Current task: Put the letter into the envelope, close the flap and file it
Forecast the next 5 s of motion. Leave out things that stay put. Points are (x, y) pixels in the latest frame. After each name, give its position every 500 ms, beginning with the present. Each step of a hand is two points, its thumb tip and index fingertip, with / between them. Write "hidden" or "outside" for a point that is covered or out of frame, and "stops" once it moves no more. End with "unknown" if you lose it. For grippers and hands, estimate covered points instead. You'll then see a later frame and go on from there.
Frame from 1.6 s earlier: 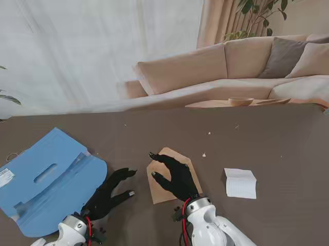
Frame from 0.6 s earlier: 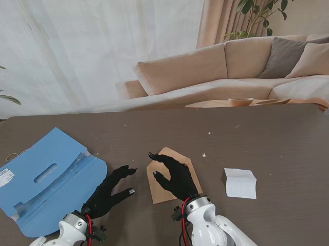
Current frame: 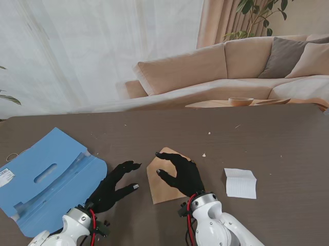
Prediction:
brown paper envelope: (173, 177) (173, 177) (173, 177) (173, 178) (171, 176) (167, 166) (168, 156) (167, 159) (161, 160) (160, 158) (160, 161)
left robot hand: (138, 186)/(141, 164) (137, 185)/(140, 163) (136, 184)/(139, 162) (135, 182)/(139, 162) (135, 182)/(138, 161) (136, 181)/(139, 159) (139, 175)/(139, 151) (144, 168)/(143, 140) (148, 160)/(147, 138) (145, 156)/(144, 145) (146, 155)/(143, 146)
right robot hand: (157, 171)/(156, 153) (169, 163)/(165, 148) (177, 157)/(172, 145) (176, 155)/(172, 147) (175, 152)/(172, 147) (173, 145)/(171, 140) (173, 142)/(170, 138) (171, 143)/(168, 138) (167, 144)/(162, 139) (165, 144)/(160, 140) (165, 145)/(160, 141)

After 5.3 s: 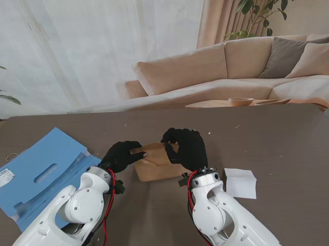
brown paper envelope: (160, 162) (159, 166) (155, 164) (156, 163) (159, 168) (160, 172) (160, 173) (160, 173) (161, 170) (162, 168) (166, 167)
folded white letter: (241, 183) (241, 183) (241, 183) (241, 183) (241, 183) (241, 183) (241, 183) (242, 184) (228, 176) (200, 168) (171, 158)
left robot hand: (147, 154)/(142, 146) (145, 156)/(142, 147) (142, 154)/(140, 145) (141, 153)/(139, 144) (143, 157)/(141, 148) (145, 160)/(143, 151) (146, 162)/(144, 153) (146, 162)/(144, 153) (146, 159)/(144, 150) (147, 157)/(145, 148) (151, 156)/(148, 147)
right robot hand: (166, 145)/(161, 141) (169, 146)/(166, 142) (170, 146)/(171, 128) (195, 154)/(196, 136) (224, 171)/(221, 154) (238, 186)/(233, 161) (236, 189)/(233, 171) (240, 182)/(237, 178) (229, 173)/(226, 169) (203, 165)/(200, 160) (175, 155)/(171, 150)

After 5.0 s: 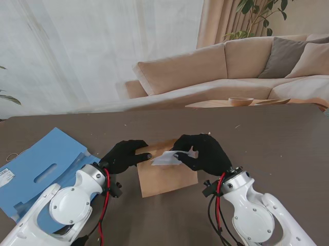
brown paper envelope: (167, 167) (167, 166) (168, 166) (168, 166) (168, 164) (168, 164) (168, 164) (167, 163) (166, 162) (166, 161) (165, 159)
left robot hand: (151, 156)/(149, 147) (151, 156)/(147, 145) (151, 157)/(146, 143) (152, 156)/(147, 143) (152, 155)/(147, 142) (152, 155)/(147, 141) (151, 154)/(146, 141) (151, 154)/(146, 140) (151, 153)/(145, 139) stops
right robot hand: (175, 155)/(170, 150) (173, 151)/(168, 147) (173, 148)/(169, 144) (173, 148)/(171, 144) (170, 149)/(169, 145) (170, 152)/(167, 147) (171, 151)/(167, 147) (172, 150)/(168, 146) (170, 151)/(166, 146) (169, 151)/(165, 147) (168, 151)/(164, 147)

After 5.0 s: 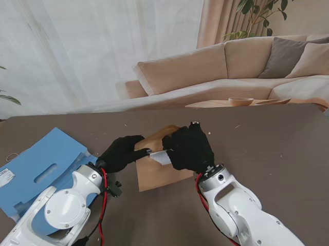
brown paper envelope: (165, 159) (163, 157) (163, 158) (162, 158) (165, 158) (164, 159) (165, 157) (166, 156) (161, 152) stops
folded white letter: (165, 158) (164, 158) (164, 157) (163, 158) (164, 157) (165, 159) (166, 160) (167, 159) (160, 155) (158, 155) (159, 158)
left robot hand: (151, 151)/(144, 138) (151, 151)/(145, 138) (151, 152)/(146, 139) (151, 152)/(148, 140) (151, 150)/(145, 137) (151, 150)/(146, 137) (151, 149)/(146, 136) (152, 148)/(146, 135) (146, 143)/(139, 131) stops
right robot hand: (168, 151)/(164, 147) (166, 152)/(163, 146) (165, 151)/(162, 143) (161, 155)/(157, 145) (163, 154)/(158, 145) (164, 154)/(161, 148) (166, 155)/(162, 146) (179, 155)/(174, 140) (182, 157)/(188, 129) (181, 155)/(187, 133) (176, 153)/(184, 138)

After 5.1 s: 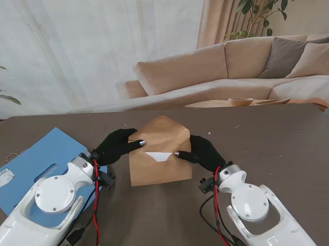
brown paper envelope: (160, 153) (161, 153) (163, 154) (163, 156) (163, 158) (161, 157) (160, 155) (162, 155) (164, 155) (166, 160) (164, 159)
left robot hand: (145, 142)/(138, 130) (145, 142)/(137, 130) (141, 148)/(147, 133) (141, 138)/(144, 139) (146, 150)/(146, 142) (145, 152)/(142, 142) (144, 147)/(142, 137) (147, 149)/(143, 138) (145, 149)/(147, 143) (150, 155)/(150, 146) (150, 154)/(148, 144)
right robot hand: (175, 153)/(184, 139) (174, 151)/(184, 138) (177, 146)/(186, 133) (177, 147)/(187, 132) (178, 149)/(185, 133) (175, 150)/(183, 133) (175, 158)/(185, 138) (172, 141)/(173, 132) (173, 141)/(171, 135) (174, 145)/(169, 138) (171, 147)/(167, 138)

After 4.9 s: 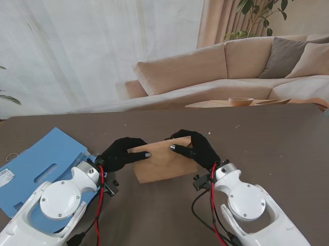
brown paper envelope: (164, 159) (163, 158) (170, 153) (175, 158) (178, 160) (178, 160) (177, 160) stops
left robot hand: (150, 155)/(148, 145) (149, 153)/(147, 142) (146, 152)/(147, 134) (113, 154)/(112, 135) (80, 163)/(74, 145) (58, 169)/(49, 157) (58, 173)/(49, 162) (58, 178)/(48, 164) (57, 183)/(47, 165) (57, 186)/(47, 166) (56, 185)/(48, 165)
right robot hand: (171, 147)/(166, 139) (172, 148)/(177, 135) (179, 145)/(189, 132) (184, 150)/(196, 137) (187, 152)/(199, 139) (187, 152)/(199, 140) (186, 152)/(198, 140) stops

